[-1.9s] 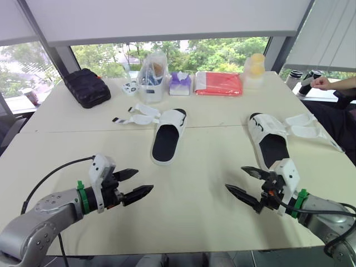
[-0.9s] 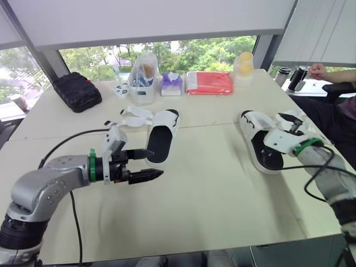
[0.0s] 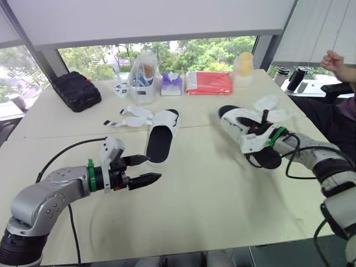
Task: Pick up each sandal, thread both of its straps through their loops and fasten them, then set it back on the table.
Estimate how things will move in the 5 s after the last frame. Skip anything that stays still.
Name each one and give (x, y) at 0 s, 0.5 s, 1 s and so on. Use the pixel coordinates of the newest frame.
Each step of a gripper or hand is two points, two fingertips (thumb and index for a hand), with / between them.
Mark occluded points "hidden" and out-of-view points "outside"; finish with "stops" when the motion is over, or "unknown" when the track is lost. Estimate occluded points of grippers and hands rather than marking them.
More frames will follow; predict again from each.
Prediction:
white sandal with black insole: (249, 135) (224, 177) (223, 186) stops
left gripper: (150, 158)/(162, 175) (149, 156)/(160, 172) (160, 166)/(170, 185) (177, 174)/(181, 194) (190, 189)/(191, 196) (194, 192)/(195, 196) stops
right gripper: (236, 118)/(239, 125) (206, 171)/(211, 174) (205, 170)/(215, 180) (233, 154)/(239, 171) (265, 121)/(251, 139) (248, 120)/(240, 135) (219, 129)/(225, 139) (224, 130)/(225, 133) (210, 122)/(211, 124) (225, 142)/(225, 154) (252, 152)/(245, 172)
human hand: (328, 52)/(324, 57) (340, 26)/(335, 33) (350, 24)/(345, 30) (341, 40)/(336, 46) (314, 70)/(311, 76) outside outside outside outside outside (339, 111)/(343, 118)

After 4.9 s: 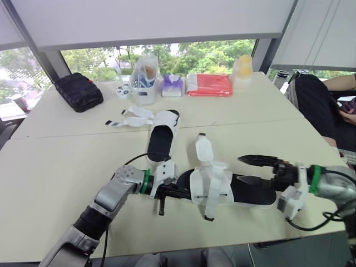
white sandal with black insole: (223, 187) (223, 187) (227, 188) (229, 188) (228, 188) (228, 189) (229, 189) (230, 191) stops
left gripper: (197, 192)/(198, 196) (197, 193)/(198, 197) (200, 194)/(201, 198) (201, 194)/(202, 198) (200, 194)/(202, 198) (201, 194)/(202, 198) (201, 194)/(202, 198) (202, 194)/(203, 197) (202, 194)/(203, 197) (202, 195)/(203, 199) (203, 197)/(203, 201)
right gripper: (238, 159)/(236, 177) (262, 171)/(249, 191) (228, 215)/(220, 231) (213, 210)/(207, 216) (222, 192)/(221, 194) (230, 178)/(228, 179) (224, 179)/(223, 180) (226, 186)/(225, 187) (226, 185)/(225, 186) (225, 195)/(223, 197) (228, 196)/(226, 200)
human hand: (340, 111)/(344, 118) (340, 111)/(344, 119) (345, 114)/(349, 121) (345, 115)/(350, 122) (344, 114)/(349, 122) (345, 111)/(347, 120) stops

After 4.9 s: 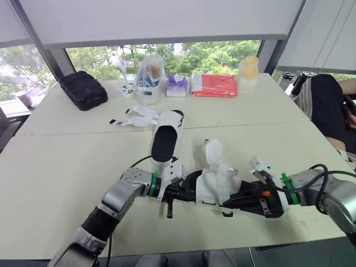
left gripper: (202, 196)/(203, 200) (205, 200)/(205, 204) (205, 199)/(206, 203) stops
right gripper: (224, 203)/(222, 205) (245, 167)/(240, 182) (243, 202)/(239, 217) (231, 208)/(229, 214) (231, 236)/(229, 238) (236, 253)/(235, 255) (236, 238)/(234, 241) (235, 207)/(231, 210) (238, 161)/(230, 167) (233, 148)/(227, 152) (227, 154)/(224, 156)

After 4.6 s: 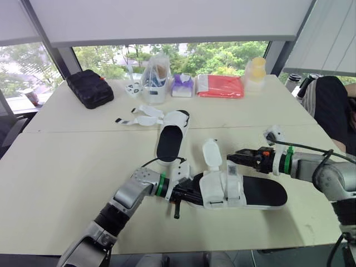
white sandal with black insole: (234, 190) (234, 190) (234, 190) (234, 190) (233, 190) (232, 189) (230, 187) (227, 186) (226, 186) (226, 186) (229, 187)
left gripper: (208, 198)/(209, 202) (208, 198)/(209, 202) (208, 198)/(209, 202) (208, 197)/(209, 202) (208, 197)/(208, 201) (207, 196)/(207, 200) (206, 195)/(206, 200) stops
right gripper: (230, 155)/(226, 157) (226, 154)/(224, 156) (225, 159)/(223, 160) (222, 145)/(219, 147) (216, 133)/(213, 134) (208, 131)/(206, 133) (200, 130)/(199, 131) (202, 146)/(202, 148) (204, 150)/(209, 163) (247, 134)/(243, 158) (249, 179)/(248, 202)
human hand: outside outside outside outside outside outside (344, 110)/(344, 119) (340, 109)/(341, 117) (342, 105)/(341, 111) outside outside

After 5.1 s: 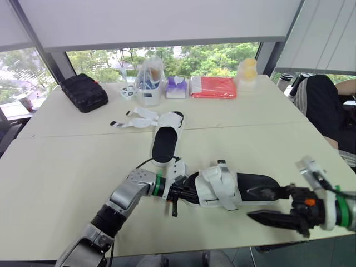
right gripper: (246, 191)/(247, 214) (239, 203)/(233, 223) (229, 202)/(222, 224) (221, 206)/(219, 208) (222, 213)/(219, 219) (223, 220)/(219, 230) (209, 217)/(207, 220) (208, 195)/(206, 197) (210, 184)/(208, 185) (213, 176)/(211, 177) (213, 177)/(212, 178)

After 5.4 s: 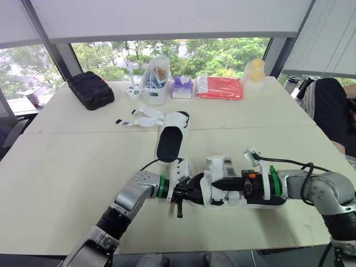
right gripper: (213, 183)/(211, 184) (212, 188)/(210, 189) (210, 194)/(209, 195) (231, 190)/(225, 201) (224, 209)/(217, 220) (222, 205)/(215, 213) (219, 205)/(216, 207) (221, 232)/(218, 234) (224, 223)/(217, 231) (221, 204)/(214, 212) (215, 202)/(211, 205)

